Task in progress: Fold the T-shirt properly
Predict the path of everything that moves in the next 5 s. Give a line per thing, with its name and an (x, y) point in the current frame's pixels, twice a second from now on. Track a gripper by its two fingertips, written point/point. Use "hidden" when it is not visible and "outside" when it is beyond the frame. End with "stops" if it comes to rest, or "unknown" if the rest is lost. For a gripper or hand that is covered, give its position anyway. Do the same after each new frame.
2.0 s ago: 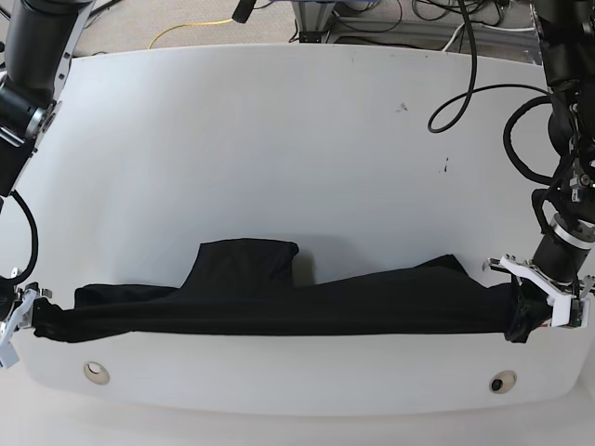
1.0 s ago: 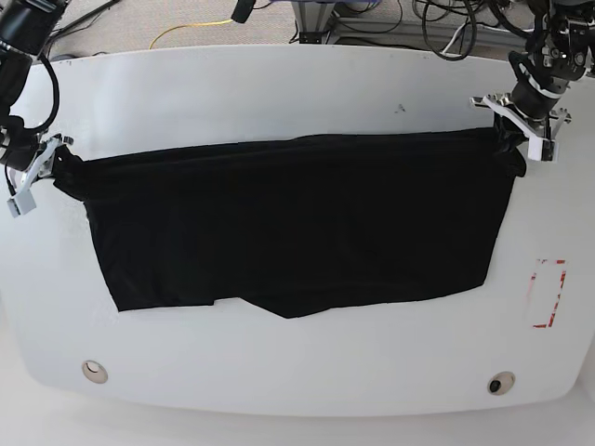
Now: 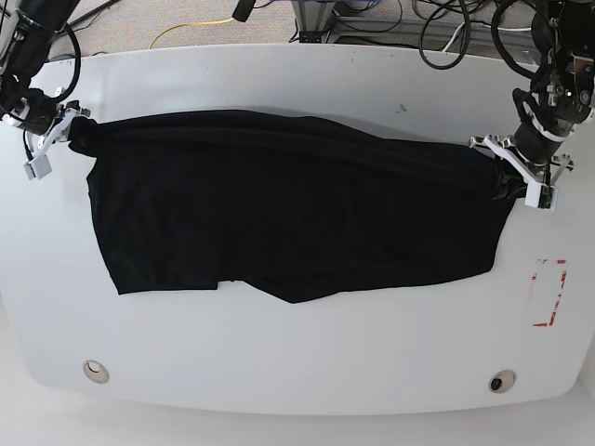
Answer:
robot's left gripper: (502, 209)/(500, 208) (503, 243)/(501, 242) (516, 252)/(510, 250) (535, 261)/(503, 250) (490, 234)/(458, 217) (484, 214)/(454, 199) (485, 213)/(455, 199) (495, 205)/(464, 193) (501, 198)/(471, 188) (505, 196)/(474, 186) (509, 197)/(479, 186)
robot's right gripper: (97, 147)/(96, 147) (107, 140)/(105, 140) (93, 148)/(92, 148) (97, 166)/(76, 153) (96, 158)/(75, 148) (109, 130)/(88, 120) (127, 126)/(103, 115) (144, 133)/(134, 128) (129, 132)/(128, 131) (116, 181)/(114, 174) (102, 224)/(87, 210)

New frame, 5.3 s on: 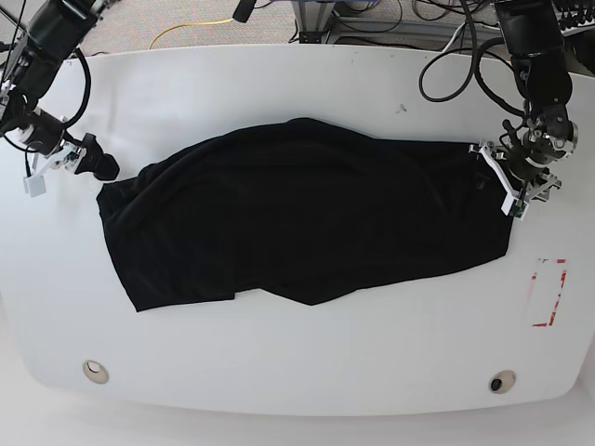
black T-shirt: (298, 213) (298, 213) (298, 213) (294, 208) (288, 202) (286, 198) (292, 200) (294, 207) (293, 210) stops
robot's left gripper: (510, 197)/(479, 186) (510, 197)/(479, 186) (510, 197)/(479, 186) (510, 197)/(479, 186) (510, 197)/(480, 186) (510, 197)/(480, 186) (511, 198)/(480, 186) (509, 203)/(478, 191) (508, 200)/(477, 188) (516, 206)/(483, 195) (518, 215)/(485, 205)
robot's right gripper: (111, 181)/(93, 171) (153, 188)/(132, 181) (159, 188)/(150, 185) (151, 166)/(150, 166) (119, 136)/(119, 136) (115, 121)/(115, 121) (88, 144)/(88, 144) (87, 202)/(87, 202) (82, 216)/(82, 216) (96, 198)/(95, 198) (105, 179)/(91, 174)

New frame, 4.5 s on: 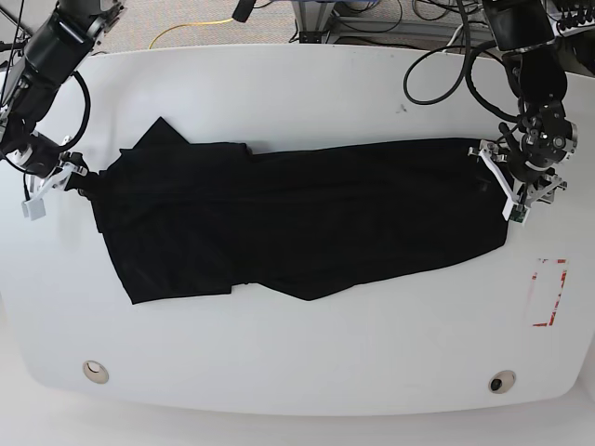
robot's left gripper: (516, 206)/(483, 195) (518, 215)/(485, 205) (518, 214)/(486, 205) (518, 214)/(486, 205) (518, 214)/(486, 204) (520, 218)/(487, 209) (529, 248)/(489, 241) (510, 223)/(474, 218) (489, 215)/(461, 207) (476, 210)/(474, 209) (484, 227)/(482, 226)
robot's right gripper: (96, 198)/(95, 198) (105, 179)/(91, 174) (123, 142)/(98, 134) (170, 165)/(144, 161) (169, 175)/(147, 171) (163, 164)/(162, 163) (159, 165)/(157, 165) stops

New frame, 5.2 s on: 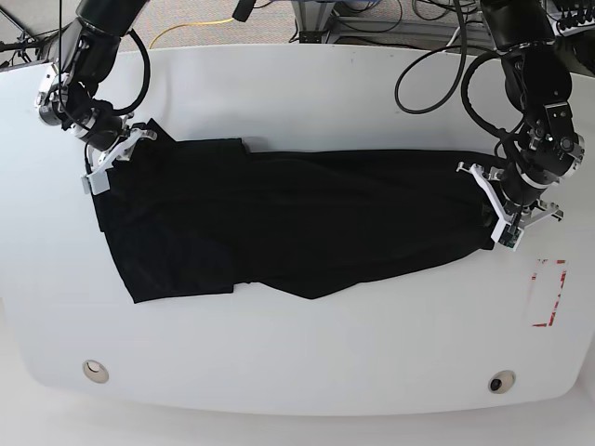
robot's left gripper: (486, 231)/(484, 230) (508, 219)/(496, 213) (508, 225)/(481, 213) (502, 226)/(469, 220) (498, 216)/(465, 207) (482, 203)/(474, 200) (492, 203)/(485, 200) (528, 205)/(497, 197) (503, 202)/(474, 192) (492, 194)/(463, 181) (479, 188)/(475, 186)

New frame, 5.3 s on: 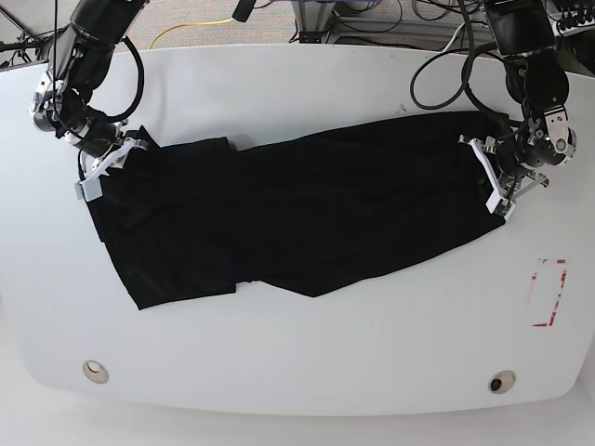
black T-shirt: (295, 206) (295, 206) (290, 206) (278, 204) (278, 204) (278, 204) (281, 207) stops
robot's left gripper: (479, 188)/(475, 187) (476, 186)/(475, 185) (496, 219)/(495, 218) (503, 221)/(501, 221) (469, 199)/(446, 186) (461, 191)/(439, 178) (454, 185)/(451, 183) (461, 195)/(460, 194) (496, 195)/(470, 183) (473, 193)/(449, 181) (451, 189)/(448, 187)
robot's right gripper: (150, 178)/(149, 178) (150, 178)/(149, 178) (141, 191)/(140, 191) (123, 208)/(122, 208) (131, 202)/(130, 202) (131, 202)/(130, 202) (131, 202)/(130, 202) (132, 202)/(130, 202) stops

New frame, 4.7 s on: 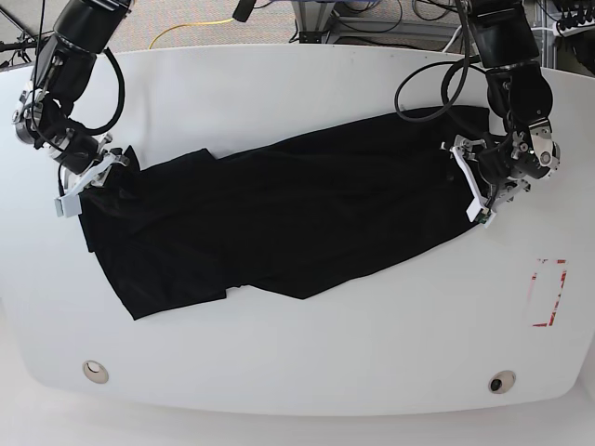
black T-shirt: (283, 208) (282, 209) (283, 208) (283, 208) (283, 209) (285, 208) (285, 210) (287, 201) (293, 188) (294, 184) (293, 182)
robot's left gripper: (469, 193)/(445, 182) (454, 188)/(451, 187) (461, 194)/(444, 184) (450, 195)/(429, 183) (439, 193)/(438, 192) (452, 194)/(451, 193) (462, 207)/(460, 207) (460, 180)/(458, 180) (469, 154)/(467, 153) (469, 145)/(466, 143) (475, 154)/(456, 138)

